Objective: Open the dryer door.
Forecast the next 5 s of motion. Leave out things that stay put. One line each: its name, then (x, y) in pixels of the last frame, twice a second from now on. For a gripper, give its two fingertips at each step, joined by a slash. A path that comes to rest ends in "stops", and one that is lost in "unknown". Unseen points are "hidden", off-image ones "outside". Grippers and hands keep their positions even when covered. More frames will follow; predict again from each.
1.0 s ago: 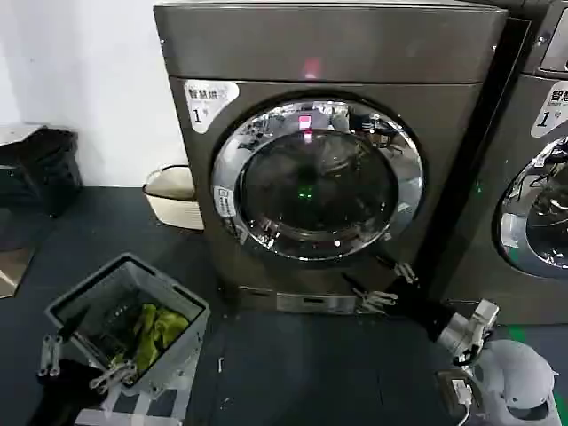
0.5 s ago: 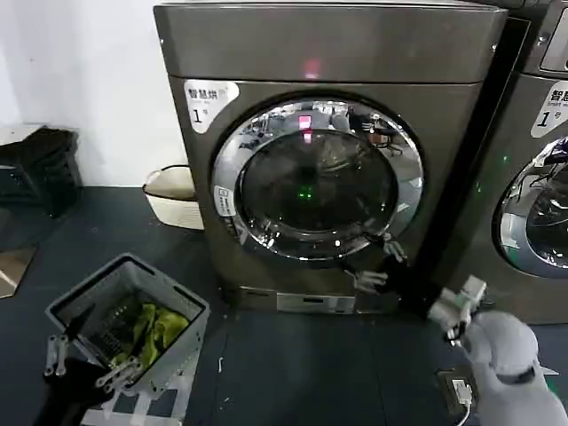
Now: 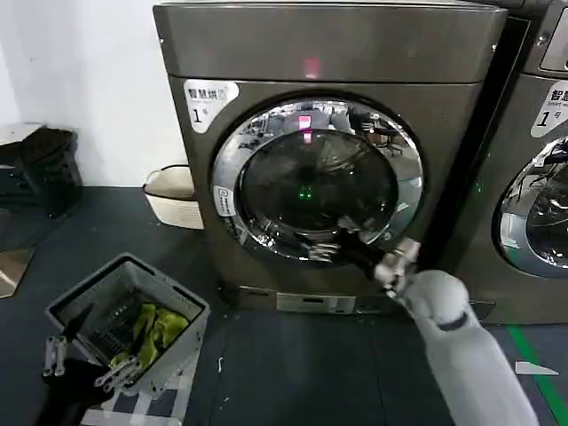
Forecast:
round chrome-rimmed glass dryer door: (318, 181) (318, 181) (318, 181) (317, 182) (315, 189) (316, 206) (327, 230) (341, 247) (351, 255) (363, 261) (410, 277)
robot's left gripper: (100, 316)/(149, 329) (100, 320)/(149, 332) (106, 323)/(154, 335) (114, 329)/(160, 343) (117, 322)/(162, 337) (111, 295)/(151, 307) (141, 269)/(171, 283) (183, 263)/(205, 277) (254, 268)/(272, 288) (297, 286)/(314, 312) (340, 294)/(358, 323)
robot's right gripper: (278, 228)/(300, 206) (237, 227)/(256, 203) (221, 221)/(240, 198) (210, 219)/(228, 197) (208, 255)/(221, 228) (218, 295)/(224, 259) (260, 367)/(252, 321) (296, 395)/(286, 343) (361, 351)/(360, 308) (502, 262)/(533, 243) outside

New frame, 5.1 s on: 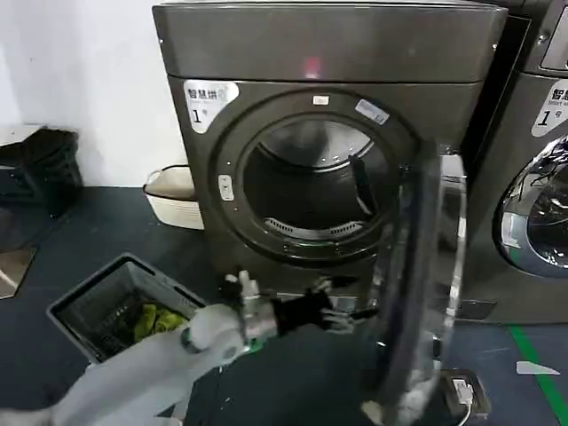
round chrome-rimmed glass dryer door: (419, 280) (466, 268) (514, 256) (518, 238) stops
robot's left gripper: (349, 290)/(368, 318) (417, 295)/(439, 327) (456, 265)/(483, 296) (444, 229)/(474, 256) (364, 218)/(390, 242) (273, 243)/(295, 269) (179, 264)/(199, 289) (120, 285)/(135, 313) (106, 309)/(119, 338) (83, 318)/(94, 349) (76, 315)/(87, 346)

